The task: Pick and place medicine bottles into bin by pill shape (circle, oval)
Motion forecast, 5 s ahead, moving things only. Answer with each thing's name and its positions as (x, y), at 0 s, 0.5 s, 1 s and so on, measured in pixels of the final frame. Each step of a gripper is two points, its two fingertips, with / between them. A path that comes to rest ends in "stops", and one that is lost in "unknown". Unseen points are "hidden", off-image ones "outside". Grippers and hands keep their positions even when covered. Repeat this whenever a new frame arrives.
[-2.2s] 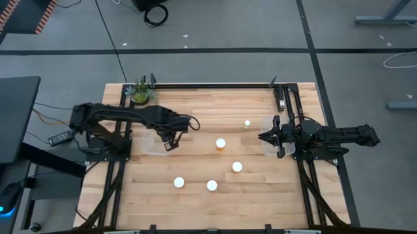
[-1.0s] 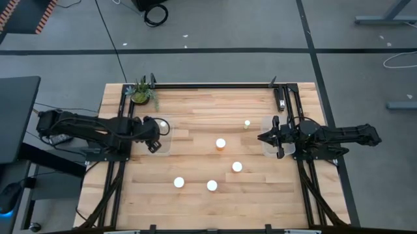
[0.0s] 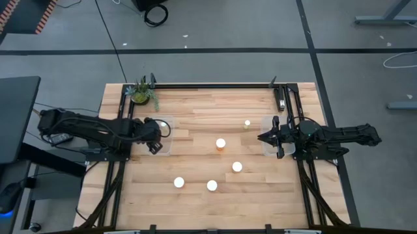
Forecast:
robot's left gripper: (152, 134)/(156, 138) (152, 133)/(157, 139) (159, 124)/(164, 131) (181, 126)/(182, 133) (184, 126)/(185, 133) (185, 135)/(185, 141) (189, 133)/(189, 139) (190, 129)/(190, 135) (187, 129)/(187, 136) (183, 132)/(183, 138) (182, 132)/(182, 138)
robot's right gripper: (257, 138)/(257, 136) (257, 138)/(257, 136) (257, 138)/(257, 136) (257, 138)/(257, 136) (257, 138)/(257, 136) (260, 133)/(259, 131) (259, 122)/(259, 120) (252, 125)/(253, 124) (245, 126)/(248, 121) (244, 126)/(249, 118) (248, 132)/(253, 124)

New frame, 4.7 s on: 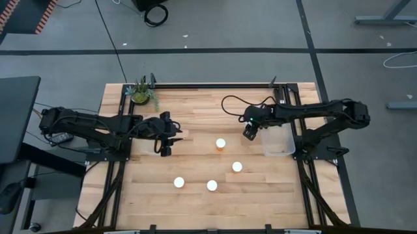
robot's left gripper: (182, 132)/(182, 138) (182, 132)/(183, 138) (182, 133)/(182, 138) (182, 132)/(183, 138) (184, 134)/(185, 140) (186, 133)/(187, 139) (183, 135)/(183, 140) (176, 137)/(176, 142) (174, 137)/(175, 142) (178, 132)/(179, 138) (185, 130)/(186, 135)
robot's right gripper: (247, 128)/(252, 120) (246, 132)/(251, 124) (245, 130)/(249, 123) (244, 127)/(246, 124) (231, 124)/(233, 120) (215, 123)/(216, 119) (204, 128)/(204, 124) (205, 131)/(206, 126) (206, 132)/(207, 126) (208, 131)/(210, 124) (219, 131)/(220, 123)

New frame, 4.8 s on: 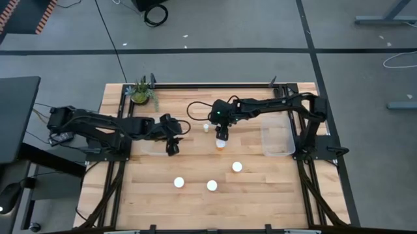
small yellowish medicine bottle: (206, 128) (206, 128) (206, 128) (206, 128) (206, 128) hidden hidden hidden hidden hidden (186, 138)
robot's left gripper: (182, 132)/(183, 138) (189, 128)/(191, 133) (195, 123)/(197, 130) (202, 122)/(204, 131) (206, 123)/(207, 132) (207, 124)/(208, 132) (208, 126)/(208, 130) (208, 126)/(208, 130) (207, 124)/(208, 128) (197, 129)/(197, 133) (187, 138)/(188, 142)
robot's right gripper: (216, 131)/(217, 123) (224, 133)/(225, 124) (227, 141)/(228, 131) stops

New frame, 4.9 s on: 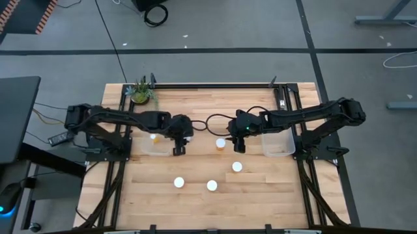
small yellowish medicine bottle: (188, 138) (177, 138) (166, 138) stops
robot's left gripper: (189, 137)/(189, 141) (177, 137)/(177, 141) (168, 136)/(169, 140) (166, 135)/(168, 139) (165, 135)/(167, 140) (166, 133)/(169, 140) (167, 130)/(170, 138) (165, 131)/(168, 139) (165, 136)/(167, 144) (171, 140)/(171, 147) (169, 141)/(169, 146)
robot's right gripper: (226, 140)/(227, 130) (226, 139)/(226, 130) (225, 139)/(226, 129) (225, 139)/(226, 129) (225, 139)/(226, 129) (225, 139)/(226, 129) (225, 139)/(226, 129) (225, 139)/(225, 129) (218, 143)/(218, 134) (216, 146)/(217, 133) (216, 147)/(217, 134)

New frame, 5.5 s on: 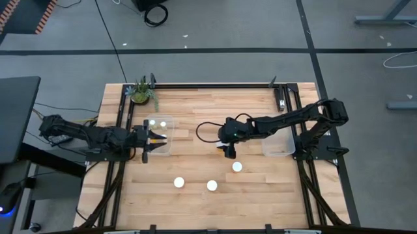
large orange medicine bottle: (221, 144) (221, 144) (221, 144) (221, 144) (221, 143) (230, 141) (239, 139) (248, 137) (261, 132) (270, 128) (272, 127)
robot's right gripper: (218, 148)/(218, 136) (219, 149)/(220, 137) (219, 150)/(220, 137) (219, 150)/(220, 138) (220, 147)/(221, 138) (227, 145)/(228, 136) (238, 144)/(240, 135) (247, 142)/(249, 132) (261, 132)/(266, 124) (269, 130)/(275, 123) (268, 128)/(275, 123)

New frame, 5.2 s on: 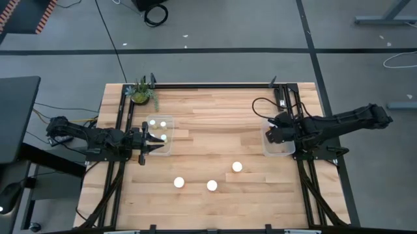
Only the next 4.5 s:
large orange medicine bottle: (237, 168) (237, 168) (237, 168) (237, 168) (237, 168) (237, 168) (237, 168) (237, 168) (237, 167) (241, 160)
robot's right gripper: (270, 127)/(278, 123) (272, 127)/(280, 123) (271, 127)/(280, 122) (269, 126)/(278, 121) (253, 134)/(259, 127) (244, 165)/(243, 154) (240, 173)/(238, 159) (235, 179)/(232, 163) (237, 174)/(235, 160) (239, 166)/(239, 156)

